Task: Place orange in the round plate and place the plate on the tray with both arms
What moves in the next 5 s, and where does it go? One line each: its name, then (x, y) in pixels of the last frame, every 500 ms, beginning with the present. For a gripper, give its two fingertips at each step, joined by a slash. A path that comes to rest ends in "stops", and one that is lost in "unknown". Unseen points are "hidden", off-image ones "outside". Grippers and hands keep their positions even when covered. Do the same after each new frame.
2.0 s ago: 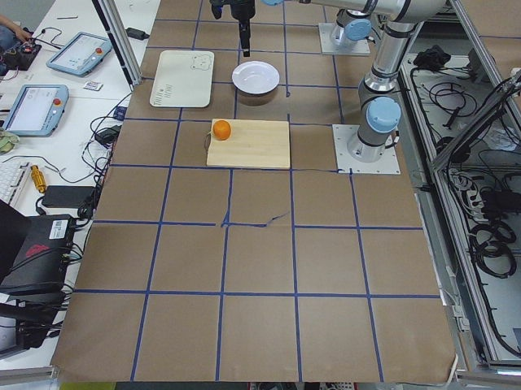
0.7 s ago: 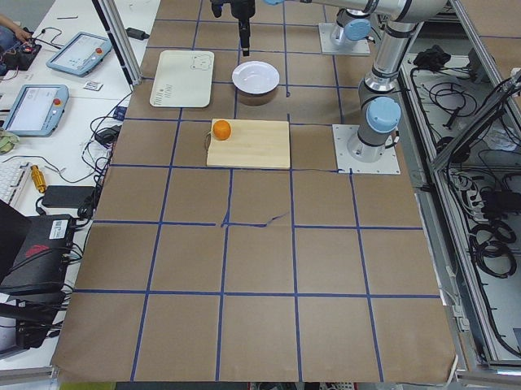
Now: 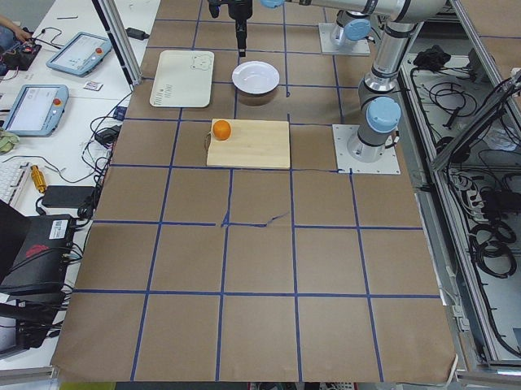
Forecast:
orange: (221, 130) (221, 130) (221, 130) (221, 130) (221, 130) (221, 130) (222, 130) (222, 130) (222, 124) (221, 115) (242, 76)
robot's left gripper: (244, 59)/(243, 44) (241, 59)/(240, 44) (242, 62)/(240, 46) (241, 63)/(238, 47) (224, 79)/(222, 63) (210, 114)/(208, 98) (217, 131)/(216, 116) (225, 138)/(225, 123) (226, 139)/(226, 126) (227, 120)/(227, 108) (246, 81)/(244, 71)

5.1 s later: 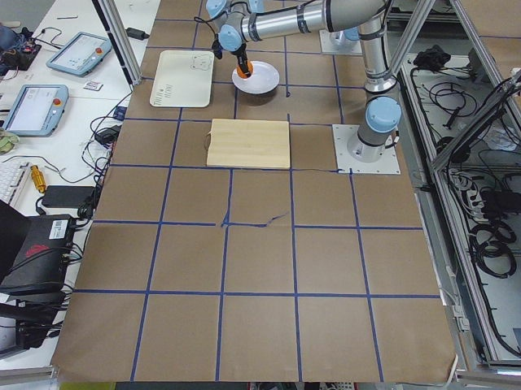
robot's left gripper: (249, 78)/(247, 67) (254, 80)/(252, 70) (255, 84)/(253, 71) (250, 68)/(248, 53) (246, 51)/(244, 34) (254, 58)/(251, 42) (249, 65)/(244, 48) (246, 66)/(241, 50) stops
robot's right gripper: outside outside outside outside (234, 23)/(234, 15) (244, 48)/(245, 43) (250, 62)/(253, 59) (251, 65)/(254, 63) (253, 70)/(256, 67) (256, 73)/(258, 70) (257, 73)/(257, 73)

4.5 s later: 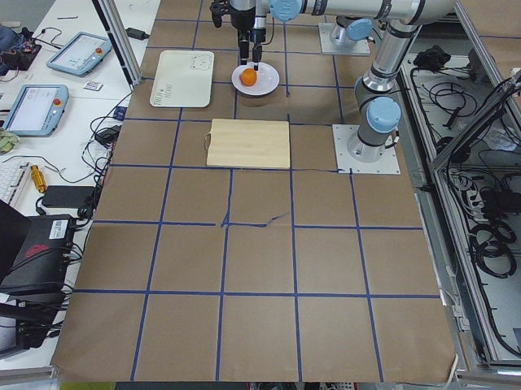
orange: (248, 77) (244, 76) (240, 74) (231, 72) (219, 70) (207, 68) (190, 70) (179, 71) (181, 70) (183, 68) (186, 67)
white round plate: (256, 79) (252, 77) (248, 75) (237, 71) (223, 66) (209, 61) (193, 62) (181, 66) (181, 71) stops
robot's right gripper: (256, 73)/(258, 70) (257, 73)/(257, 73) (253, 70)/(253, 70) (242, 63)/(242, 63) (232, 55)/(232, 55) (220, 53)/(221, 53) (190, 53)/(191, 53) (187, 59)/(187, 60) (184, 57)/(190, 58) (184, 39)/(192, 35) (208, 12)/(214, 3)

